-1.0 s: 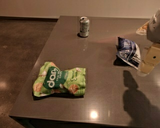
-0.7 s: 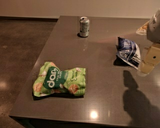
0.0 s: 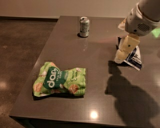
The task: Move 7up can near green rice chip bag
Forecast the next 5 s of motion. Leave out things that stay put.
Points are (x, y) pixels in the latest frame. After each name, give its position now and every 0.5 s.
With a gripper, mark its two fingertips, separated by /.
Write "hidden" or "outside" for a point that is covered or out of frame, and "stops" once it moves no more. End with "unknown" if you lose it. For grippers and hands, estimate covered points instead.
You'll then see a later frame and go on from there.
robot gripper: (118, 62)/(119, 27) (101, 53)/(108, 23) (89, 46)/(101, 21) (82, 40)/(96, 18) (77, 35)/(92, 16) (74, 32)/(90, 14) (72, 28)/(88, 13) (73, 28)/(88, 15) (74, 28)/(88, 16) (78, 25)/(84, 19) (78, 25)/(83, 19)

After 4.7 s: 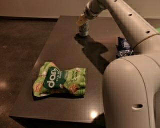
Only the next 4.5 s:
silver 7up can: (84, 26) (83, 26) (83, 29) (83, 35) (83, 42) (78, 50) (75, 55) (73, 58) stops
robot gripper: (78, 24)/(84, 19) (78, 25)/(83, 19) (79, 29)/(83, 22) (80, 35)/(83, 27) (80, 43)/(83, 33) (76, 51)/(79, 40) (73, 57)/(75, 45) (71, 59)/(73, 48) (72, 63)/(73, 42) (74, 66)/(73, 37)

